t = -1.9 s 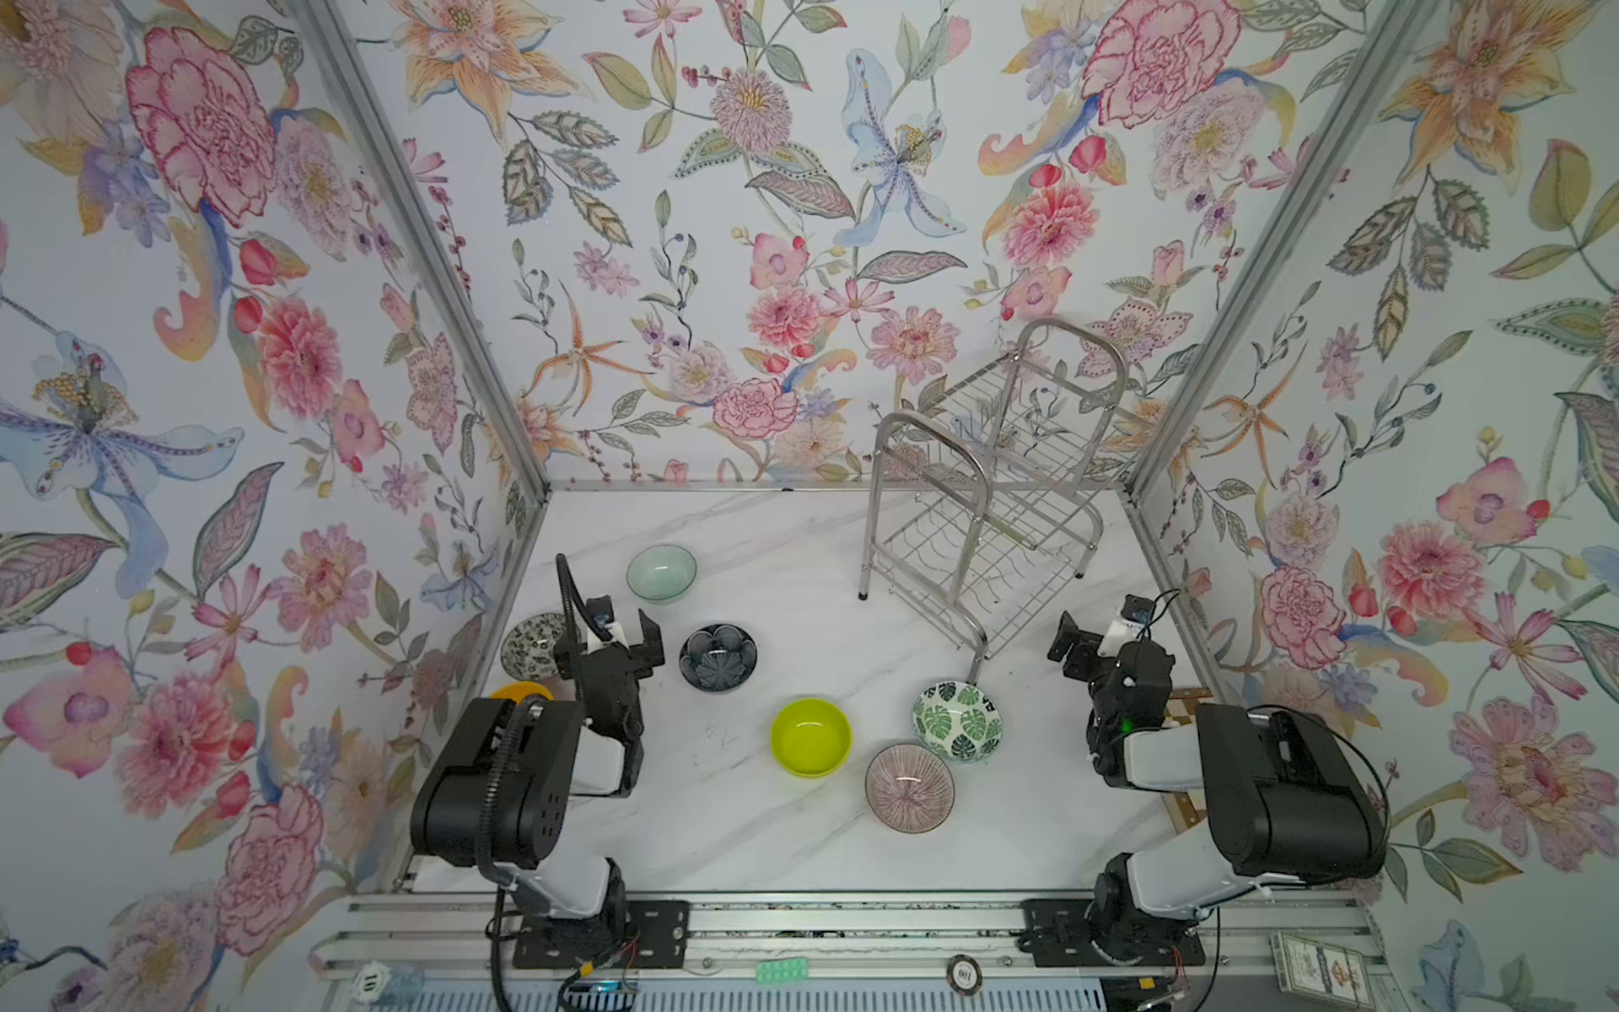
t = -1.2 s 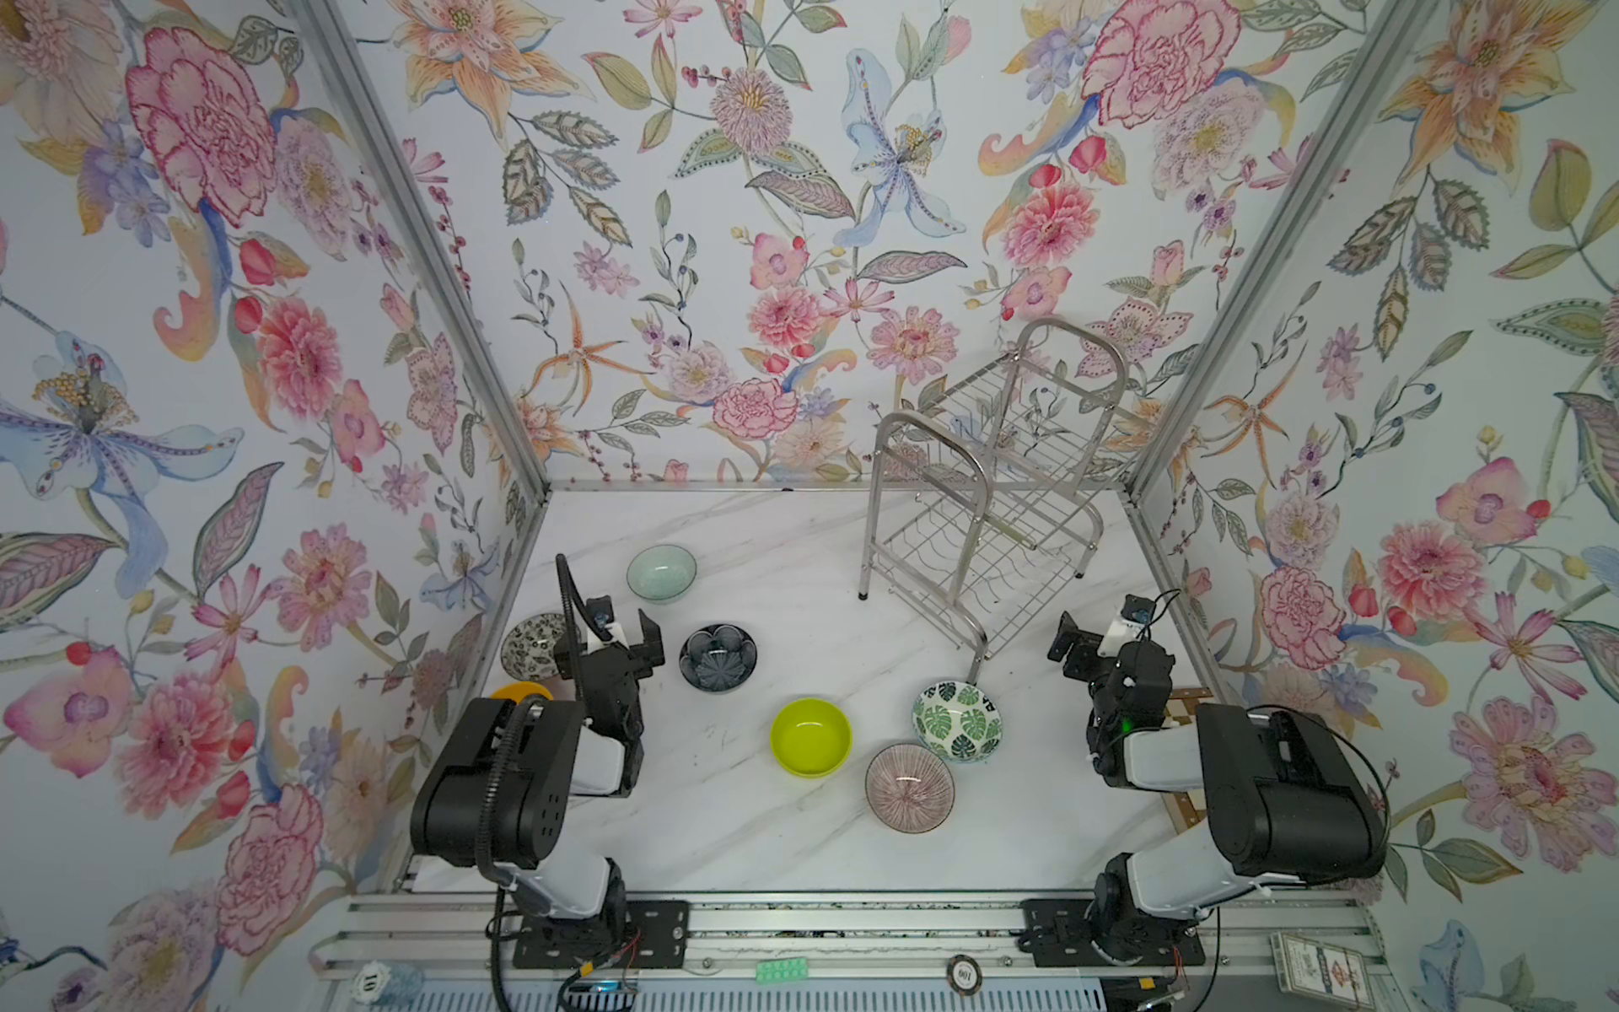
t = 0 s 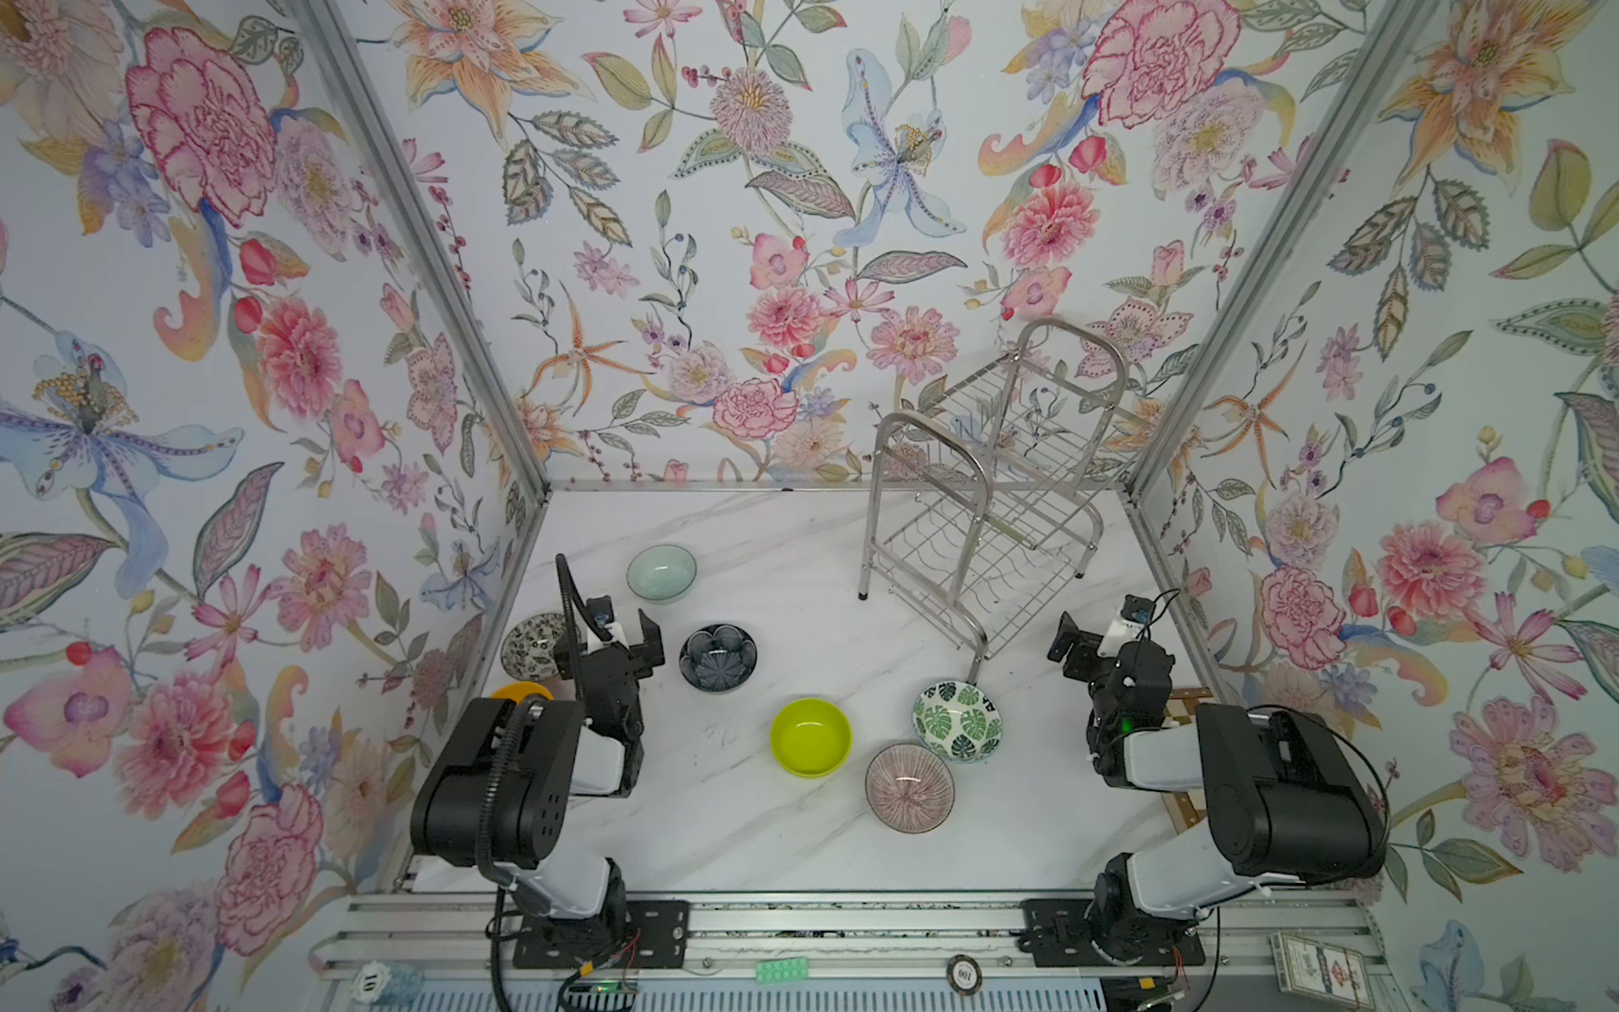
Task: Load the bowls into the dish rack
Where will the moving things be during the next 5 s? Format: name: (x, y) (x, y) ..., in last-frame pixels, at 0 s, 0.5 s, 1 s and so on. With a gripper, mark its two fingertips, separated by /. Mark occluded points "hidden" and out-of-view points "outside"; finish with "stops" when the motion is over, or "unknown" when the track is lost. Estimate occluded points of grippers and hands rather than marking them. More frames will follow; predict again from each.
metal wire dish rack: (992, 496) (992, 496) (992, 496) (992, 496) (992, 496) (992, 496) (991, 496) (985, 493) (970, 483) stops
robot's left gripper: (573, 626)/(638, 614) (573, 626)/(638, 614) (573, 626)/(638, 614) (570, 630)/(636, 615) (555, 568)/(623, 538) (671, 607)/(729, 583) (702, 624)/(757, 600) (706, 627)/(760, 603) (712, 631)/(765, 607) (712, 628)/(767, 607) (779, 571)/(838, 564)
robot's right gripper: (1064, 616)/(1127, 631) (1064, 616)/(1127, 631) (1065, 616)/(1128, 631) (1071, 611)/(1136, 629) (1123, 607)/(1182, 650) (1053, 594)/(1088, 631) (1035, 587)/(1048, 614) (1012, 598)/(1015, 609) (957, 598)/(959, 612) (948, 569)/(976, 616) (1047, 568)/(1103, 591)

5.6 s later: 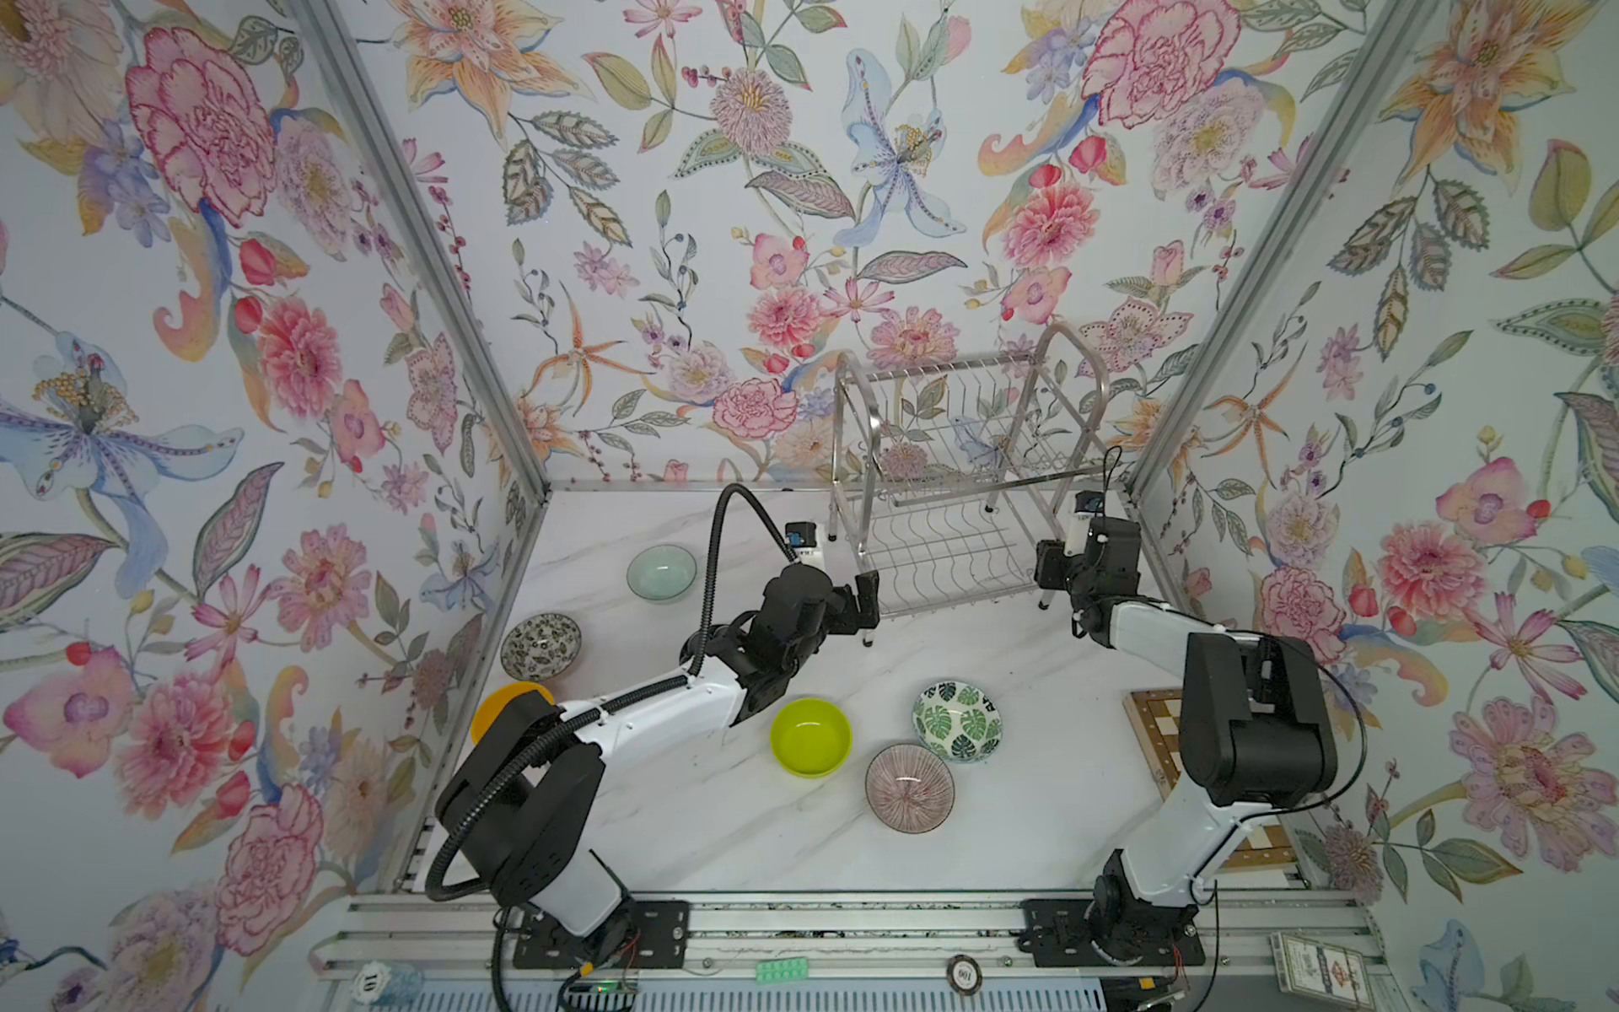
metal wire dish rack: (961, 478) (944, 480) (928, 481) (914, 481) stops
green leaf-patterned bowl: (956, 721) (956, 721) (956, 721) (956, 721) (956, 721) (956, 721) (955, 713) (952, 694) (947, 630) (923, 615) (923, 620)
robot's left gripper: (814, 576)/(876, 575) (789, 574)/(851, 571) (765, 571)/(826, 564) (756, 571)/(817, 563) (746, 591)/(806, 579) (813, 615)/(872, 608) (841, 634)/(900, 631) (839, 636)/(899, 633) (843, 606)/(905, 604) (864, 617)/(912, 616) (888, 617)/(911, 616)
robot's right gripper: (1038, 546)/(1072, 548) (1025, 559)/(1036, 559) (1004, 564)/(1014, 563) (978, 562)/(1006, 557) (990, 554)/(1052, 561) (990, 620)/(1040, 637) (973, 713)/(1003, 723) (977, 703)/(982, 705) (973, 622)/(978, 622) (951, 600)/(955, 600) (951, 605)/(956, 605)

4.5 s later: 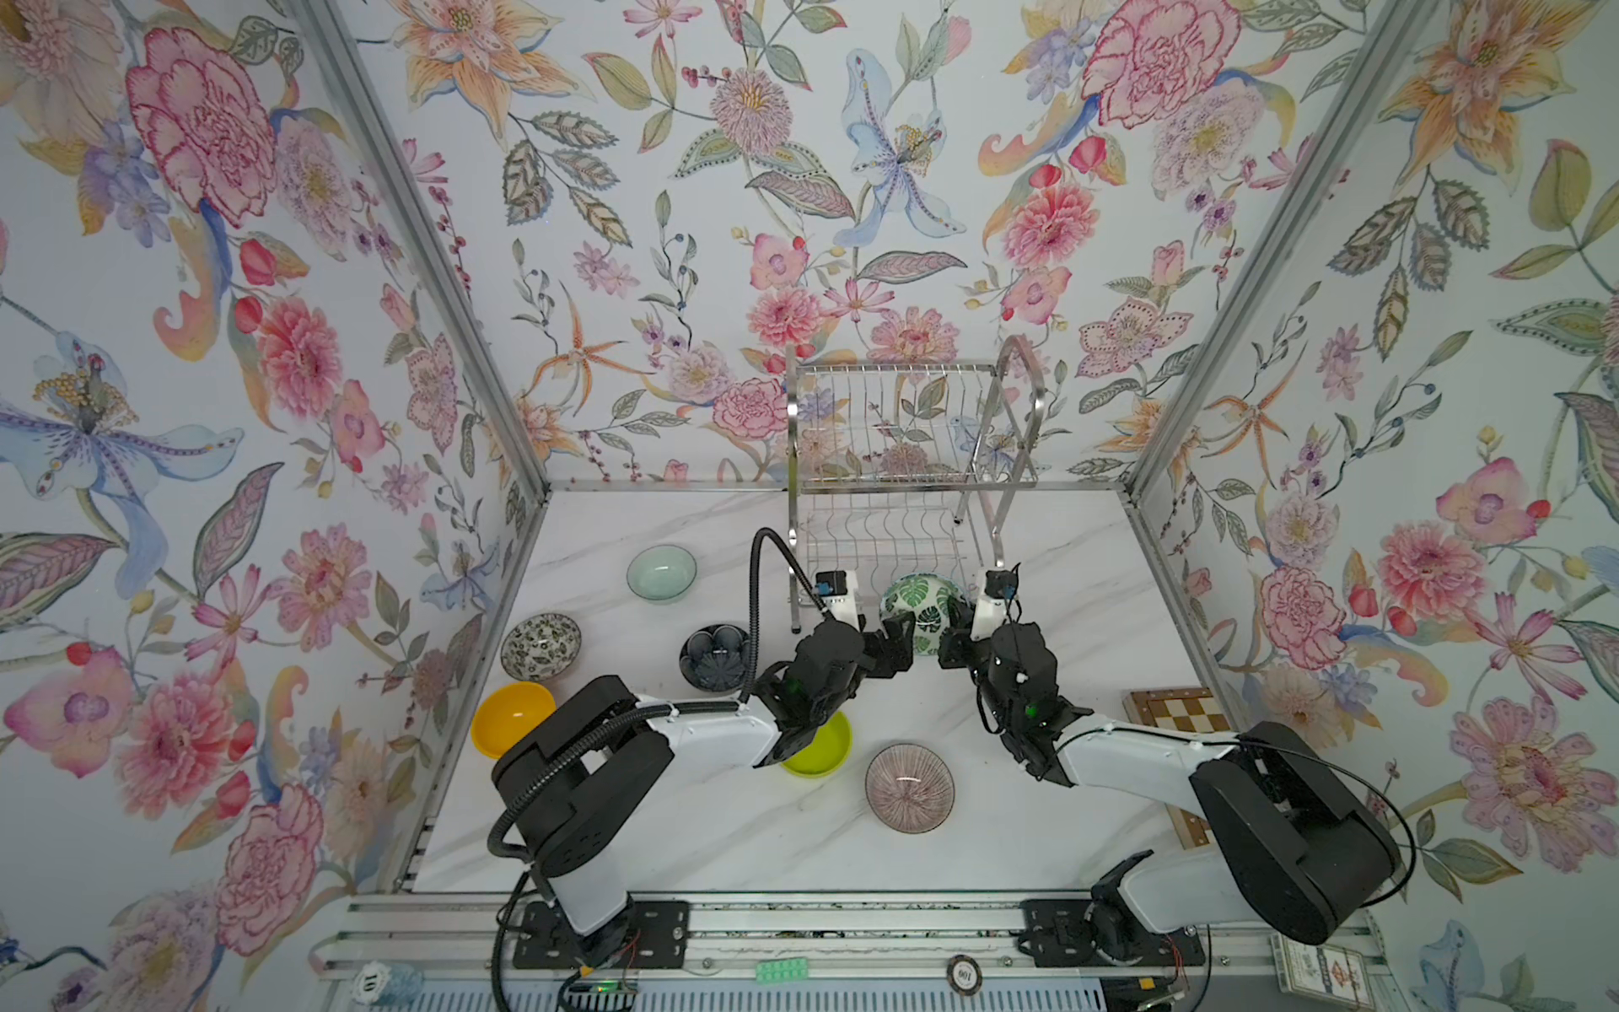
green leaf-patterned bowl: (923, 615) (923, 620) (921, 620) (913, 618) (891, 586) (883, 564) (885, 561) (883, 557) stops
robot's left gripper: (864, 617)/(912, 616) (888, 617)/(911, 616) (895, 616)/(899, 616) (882, 619)/(887, 618) (854, 586)/(860, 585) (841, 567)/(846, 566) (844, 567)/(850, 566) (848, 565)/(853, 564) (848, 564)/(853, 563) (832, 568)/(865, 563) (774, 575)/(848, 567)
robot's right gripper: (951, 600)/(955, 600) (951, 605)/(956, 605) (951, 604)/(956, 604) (937, 604)/(962, 603) (961, 541)/(1010, 560) (951, 522)/(966, 568) (922, 527)/(916, 570) (905, 526)/(899, 553) (899, 520)/(896, 534) stops

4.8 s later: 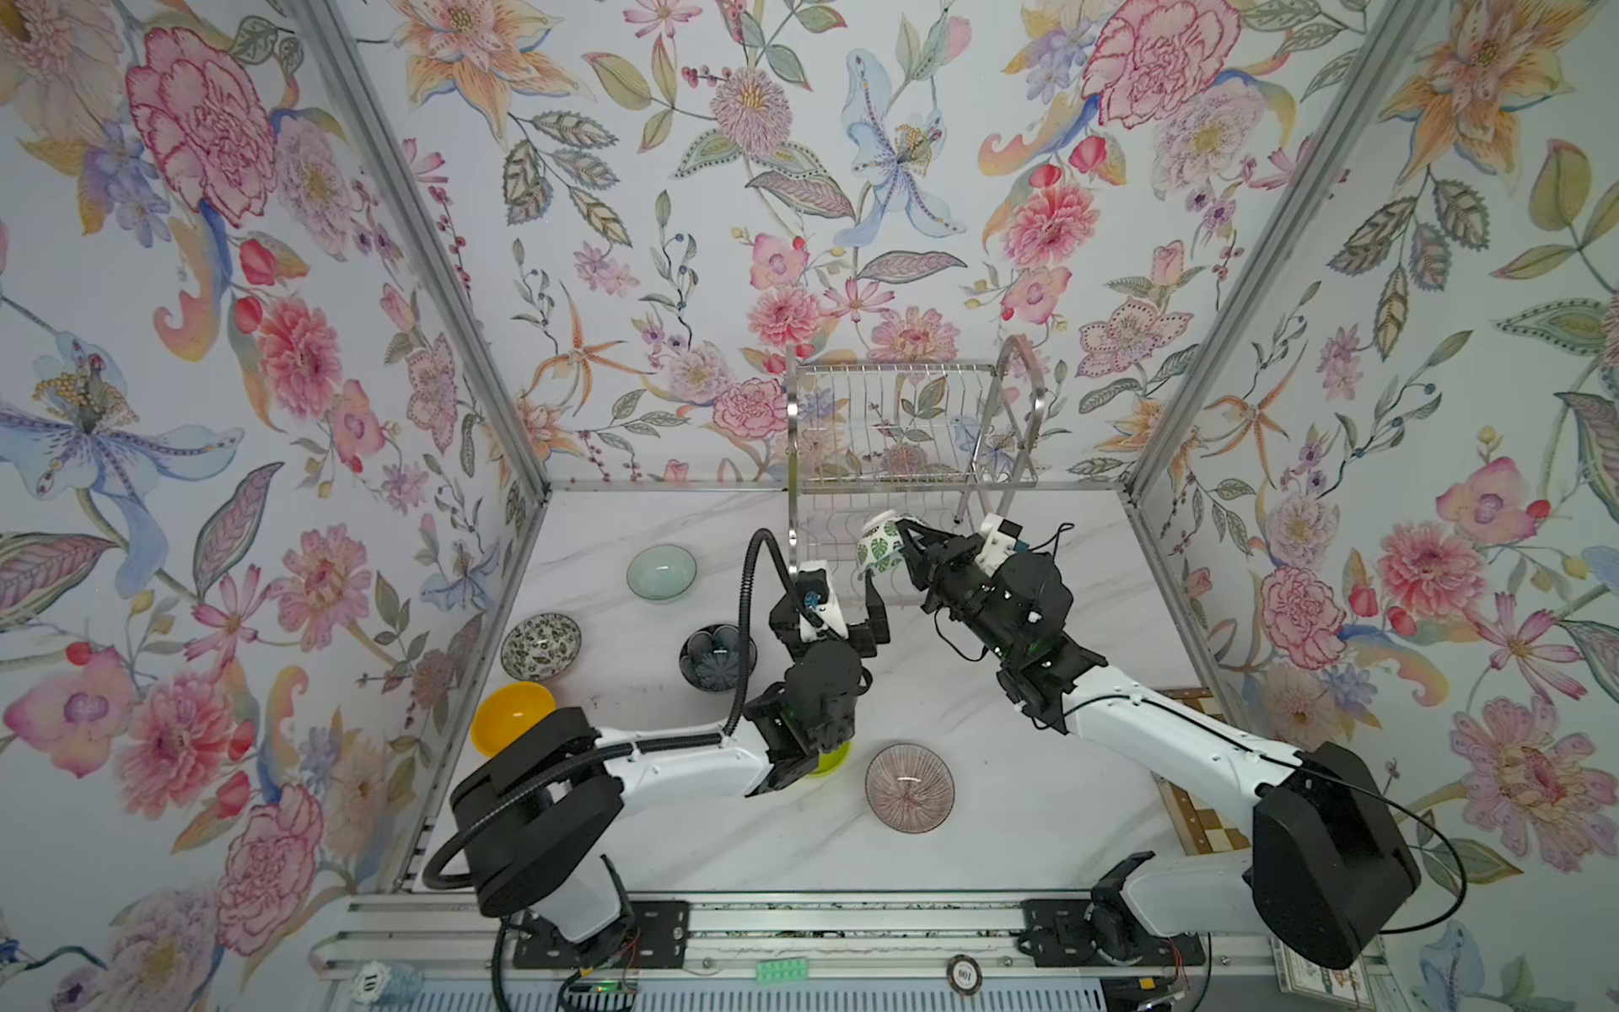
green leaf-patterned bowl: (883, 544) (892, 553) (891, 557) (866, 544) (843, 522) (827, 518) stops
robot's left gripper: (797, 580)/(865, 574) (722, 569)/(792, 565) (680, 542)/(739, 528) (712, 531)/(759, 514) (732, 530)/(762, 507) (739, 533)/(766, 508) (739, 540)/(767, 514) stops
robot's right gripper: (901, 522)/(901, 525) (901, 544)/(901, 546) (886, 553)/(887, 554) (859, 538)/(860, 538) (842, 511)/(842, 512) (827, 502)/(828, 503) (820, 502)/(821, 503) (819, 502)/(820, 502) (817, 500)/(818, 502) stops

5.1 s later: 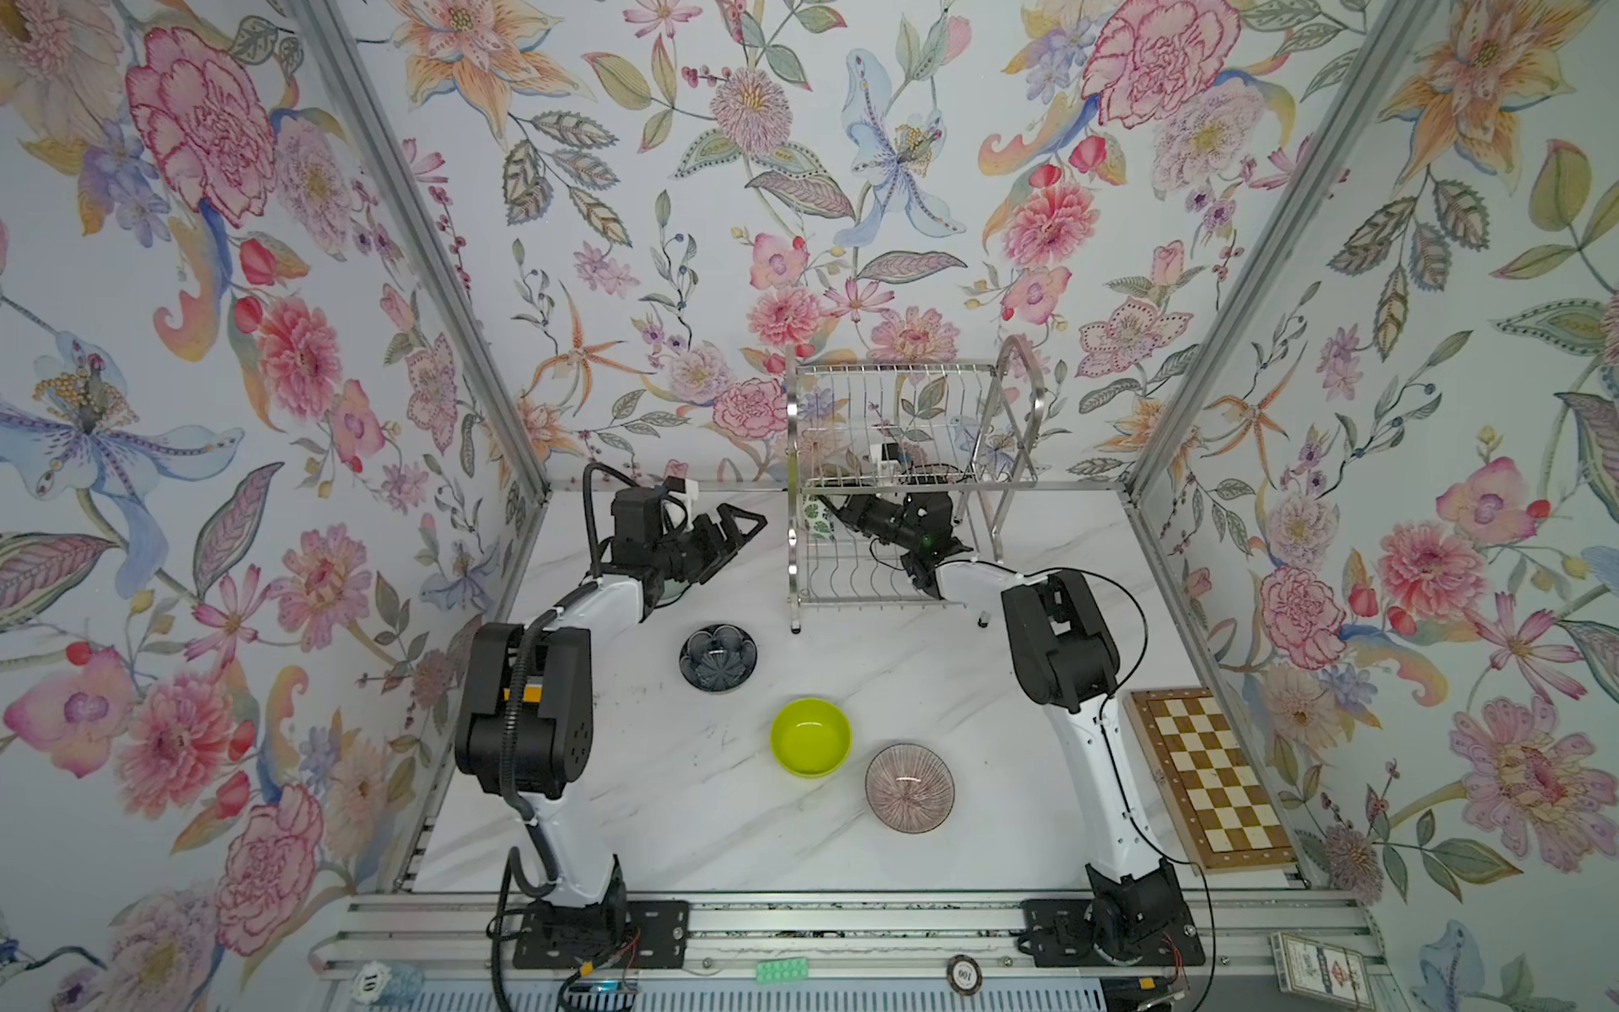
lime green bowl: (809, 736) (809, 736) (809, 736) (809, 736) (809, 736) (809, 736) (809, 736) (809, 736) (813, 732) (815, 718) (857, 684)
robot's left gripper: (737, 548)/(765, 521) (737, 549)/(765, 521) (736, 549)/(765, 521) (734, 550)/(763, 522) (729, 551)/(760, 524) (673, 526)/(721, 502) (669, 577)/(729, 556) (690, 646)/(754, 635) (696, 664)/(760, 656) (691, 661)/(756, 653) (733, 641)/(802, 649)
robot's right gripper: (814, 488)/(818, 491) (814, 488)/(817, 491) (817, 499)/(821, 503) (839, 507)/(845, 513) (860, 526)/(873, 536) (860, 552)/(884, 562) (849, 599)/(898, 606) (837, 682)/(885, 676) (828, 706)/(855, 700) (831, 706)/(843, 702) (888, 675)/(890, 675)

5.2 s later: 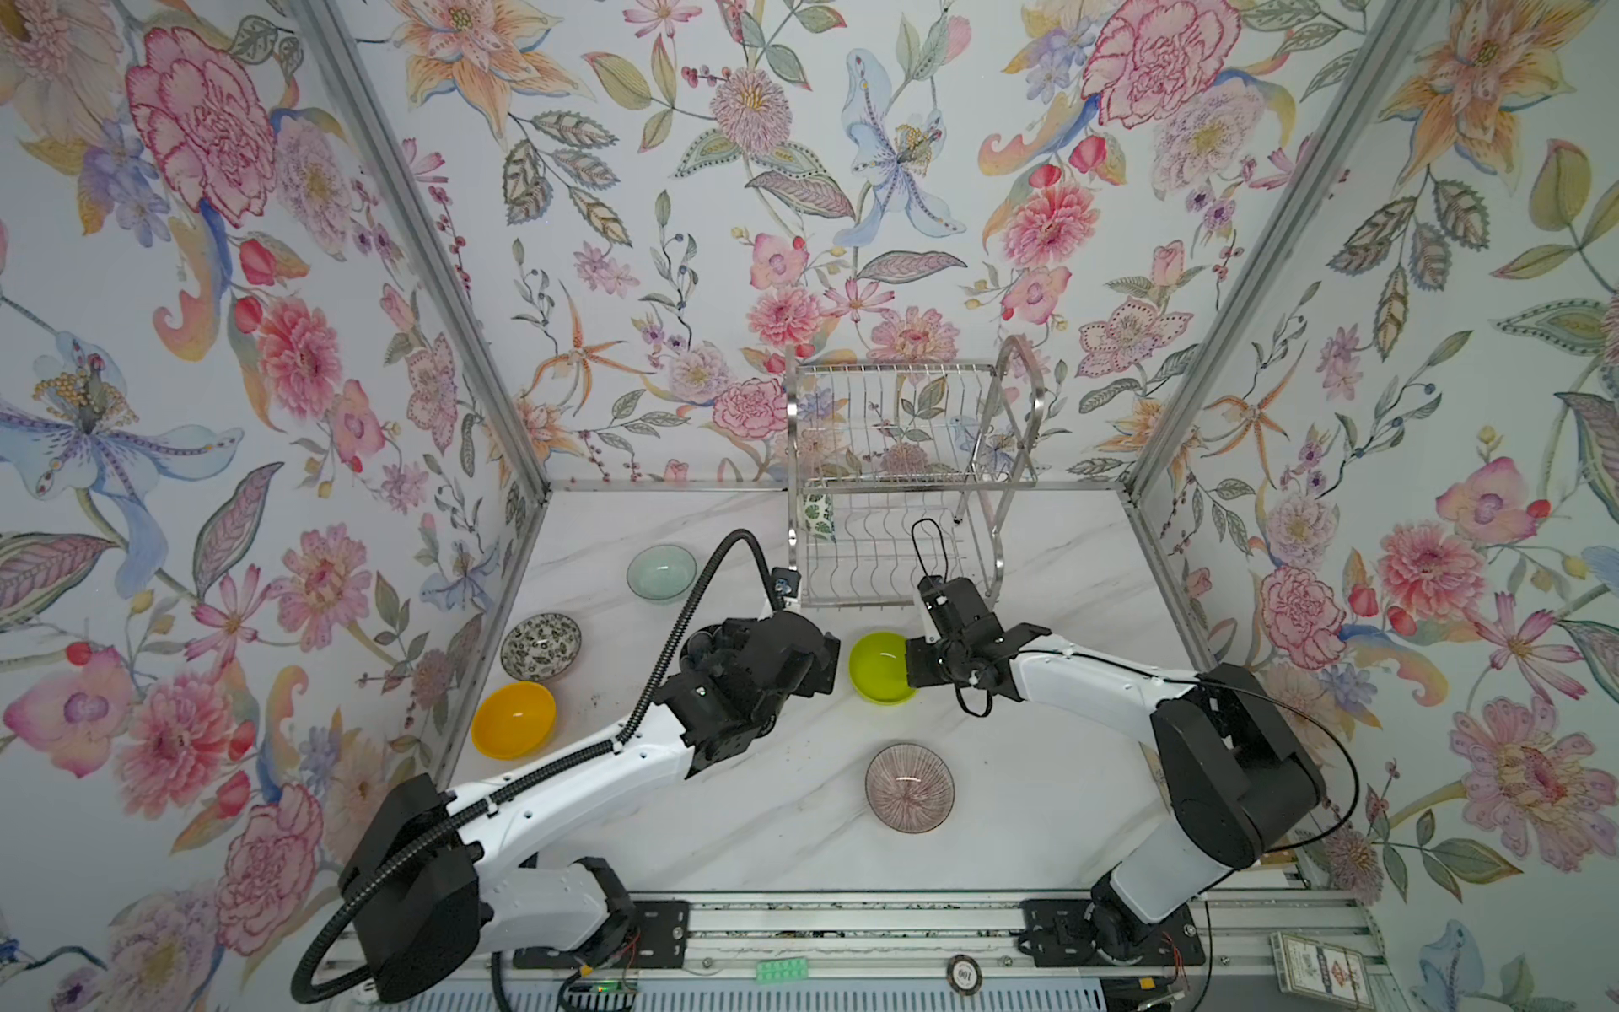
lime green bowl: (885, 665) (915, 635) (932, 596) (933, 602) (916, 608) (901, 610) (895, 610) (870, 598) (861, 581) (874, 576) (881, 575)
robot's left gripper: (758, 623)/(827, 638) (762, 581)/(833, 599) (803, 577)/(875, 595) (849, 607)/(905, 615) (874, 614)/(897, 616) (864, 607)/(873, 607) (863, 606)/(870, 607) (825, 593)/(831, 594) (811, 569)/(817, 569) (828, 567)/(834, 568) (836, 569)/(842, 570)
robot's right gripper: (912, 661)/(914, 661) (943, 635)/(945, 635) (964, 587)/(966, 588) (965, 599)/(968, 600) (940, 603)/(942, 603) (931, 603)/(935, 602) (923, 601)/(955, 596) (933, 595)/(985, 600) (969, 564)/(1007, 596) (950, 553)/(956, 596) (935, 547)/(925, 585)

